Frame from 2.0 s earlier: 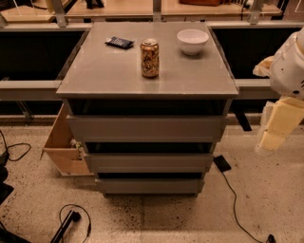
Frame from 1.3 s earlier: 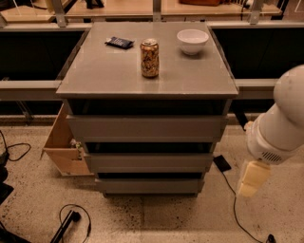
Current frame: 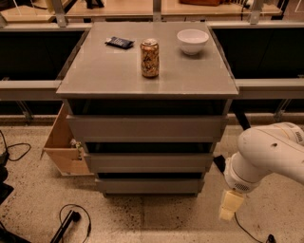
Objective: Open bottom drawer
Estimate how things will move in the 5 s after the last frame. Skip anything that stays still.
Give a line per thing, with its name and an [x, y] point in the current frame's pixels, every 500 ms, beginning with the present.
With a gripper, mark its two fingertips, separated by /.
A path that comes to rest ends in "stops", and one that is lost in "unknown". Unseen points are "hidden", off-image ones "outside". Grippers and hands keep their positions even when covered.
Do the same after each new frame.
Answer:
robot gripper with yellow fingers: [224, 219]/[228, 167] [217, 225]/[221, 176] [209, 230]/[213, 186] [205, 231]/[208, 189] [201, 233]/[205, 192] [194, 232]/[197, 194] [182, 227]/[185, 193] [176, 223]/[178, 191] [173, 219]/[175, 188] [171, 214]/[174, 185] [169, 211]/[173, 182]

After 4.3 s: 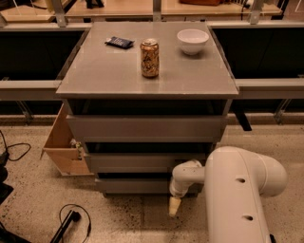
grey drawer: [150, 184] [150, 184] [150, 184] [150, 185] [150, 188] [150, 192] [150, 192] [150, 195] [150, 197] [151, 199] [151, 200]
robot gripper with yellow fingers: [172, 215]/[174, 186] [169, 212]/[173, 183] [167, 211]/[172, 183] [166, 207]/[171, 180] [169, 201]/[173, 179] [170, 204]/[174, 183] [174, 203]/[178, 183] [176, 208]/[179, 187] [178, 214]/[182, 191] [182, 217]/[185, 194] [185, 218]/[188, 196]

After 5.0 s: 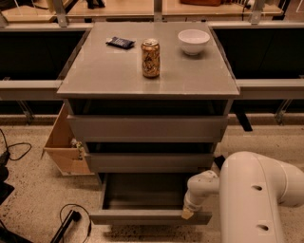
grey drawer: [151, 200] [151, 200] [151, 200] [151, 200] [151, 200] [150, 203] [150, 208] [150, 210] [150, 212] [150, 213] [150, 214]
robot gripper with yellow fingers: [185, 218]/[188, 196] [185, 218]/[188, 196] [185, 221]/[188, 197] [184, 226]/[188, 201] [182, 234]/[187, 206] [183, 241]/[188, 214] [186, 241]/[190, 221] [188, 241]/[191, 226] [188, 241]/[192, 228] [189, 241]/[193, 230] [190, 241]/[194, 233]

